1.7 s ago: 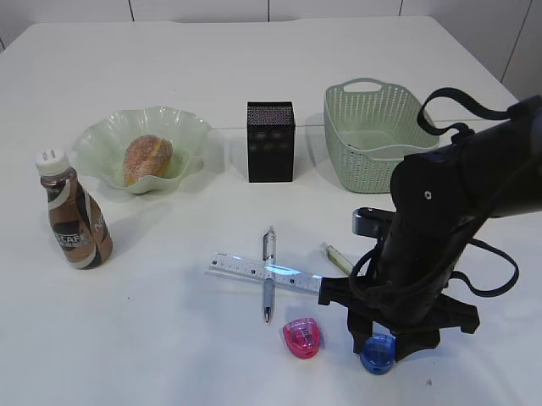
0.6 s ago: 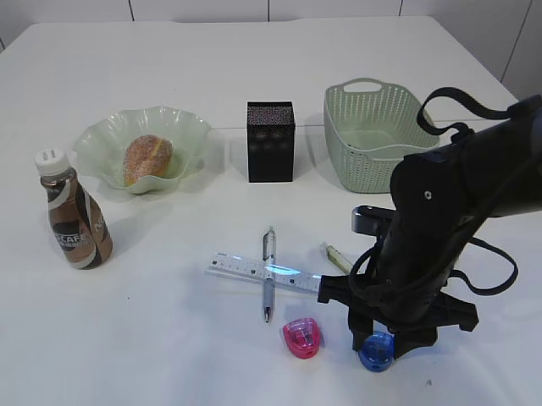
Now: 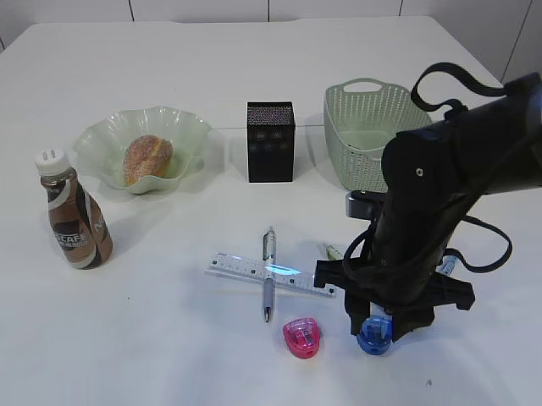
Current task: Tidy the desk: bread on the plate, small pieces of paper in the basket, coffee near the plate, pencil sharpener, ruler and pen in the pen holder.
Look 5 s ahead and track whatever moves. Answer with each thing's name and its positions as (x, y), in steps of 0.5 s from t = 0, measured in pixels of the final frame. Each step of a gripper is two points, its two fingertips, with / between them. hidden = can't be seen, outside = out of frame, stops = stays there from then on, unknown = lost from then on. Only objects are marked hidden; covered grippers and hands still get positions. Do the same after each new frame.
blue pencil sharpener: (375, 334) (369, 286) (362, 238) (347, 197) (324, 162) (302, 128) (284, 120) (293, 105) hidden hidden hidden
robot's right gripper: (357, 328)/(390, 333) (369, 287)/(402, 290) (357, 248)/(389, 248) (328, 169)/(358, 168) (311, 133)/(339, 130) (290, 121)/(316, 117) (276, 113)/(301, 109) (285, 98)/(309, 95) (266, 65)/(291, 63) (267, 68)/(290, 68) (264, 87)/(286, 87)

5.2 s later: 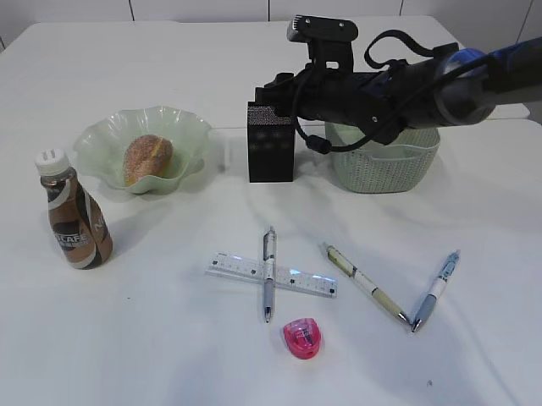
robot's right gripper: (271, 95)/(291, 95) (273, 95)/(294, 95) (270, 91)/(290, 90) (269, 98)/(289, 94) (264, 91)/(284, 83) (265, 90)/(284, 80) (265, 91)/(283, 80) (264, 94)/(282, 80) (261, 88)/(282, 70) (262, 82)/(284, 65) (294, 57)/(323, 45)

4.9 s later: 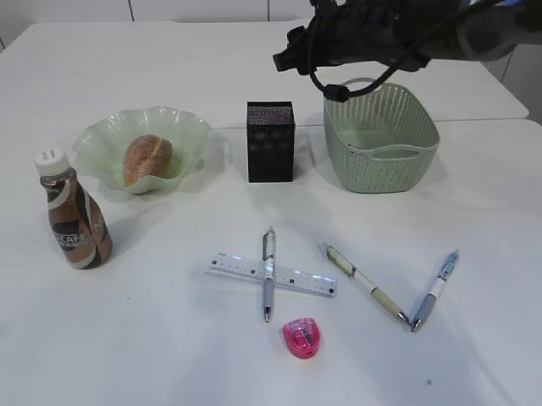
robot's right gripper: (295, 55)/(322, 42) (261, 89)/(289, 78) (263, 117)/(291, 103) (277, 141)/(305, 126) (302, 164)/(330, 148) (315, 157)/(346, 141) (338, 231)/(376, 220) (304, 273)/(344, 258) (277, 275)/(316, 261) (288, 329)/(331, 310) (284, 341)/(326, 321)

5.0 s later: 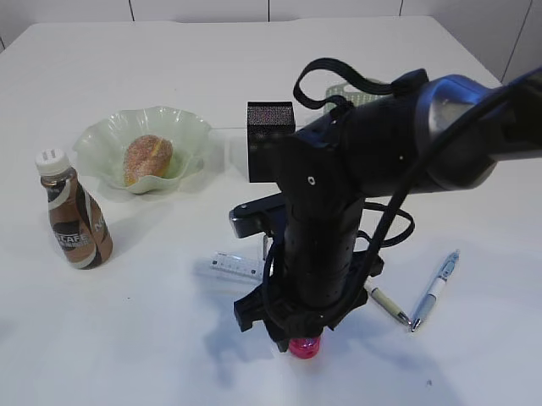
pink pencil sharpener: (302, 338) (302, 338) (302, 338) (302, 338) (304, 337) (307, 337) (308, 338) (308, 336) (306, 296) (304, 234) (270, 135)
robot's right gripper: (283, 341)/(326, 321) (277, 345)/(320, 325) (282, 338)/(325, 321) (284, 338)/(327, 322) (284, 338)/(327, 322) (289, 336)/(323, 323) (289, 348)/(322, 335) (292, 343)/(317, 334) (289, 300)/(315, 290) (291, 239)/(315, 227) (254, 125)/(279, 114)

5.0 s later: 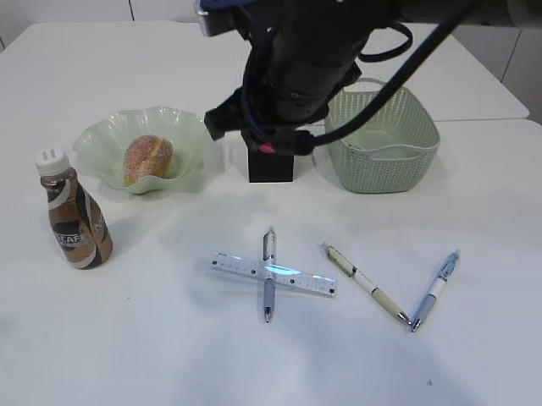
pink pencil sharpener: (268, 140) (291, 86) hidden hidden hidden hidden hidden hidden hidden hidden hidden
robot's right gripper: (256, 135)/(281, 124) (288, 64)/(313, 59) (276, 75)/(298, 70) (266, 83)/(286, 80) (260, 85)/(280, 82) (254, 85)/(272, 79) (251, 94)/(270, 87) (268, 92)/(286, 86) stops

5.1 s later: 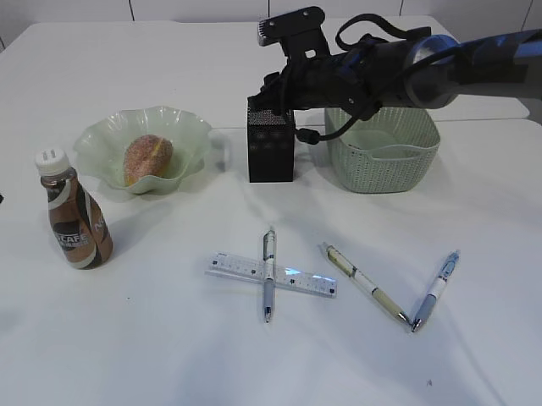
robot's right gripper: (269, 94)/(289, 86) (259, 95)/(283, 85) (271, 79)/(296, 69) (305, 75)/(334, 70) (324, 106)/(354, 100) (308, 133)/(334, 122) (314, 154)/(328, 135) (290, 163)/(300, 144) (264, 210)/(270, 188) (256, 234)/(261, 209) (252, 252)/(258, 224)

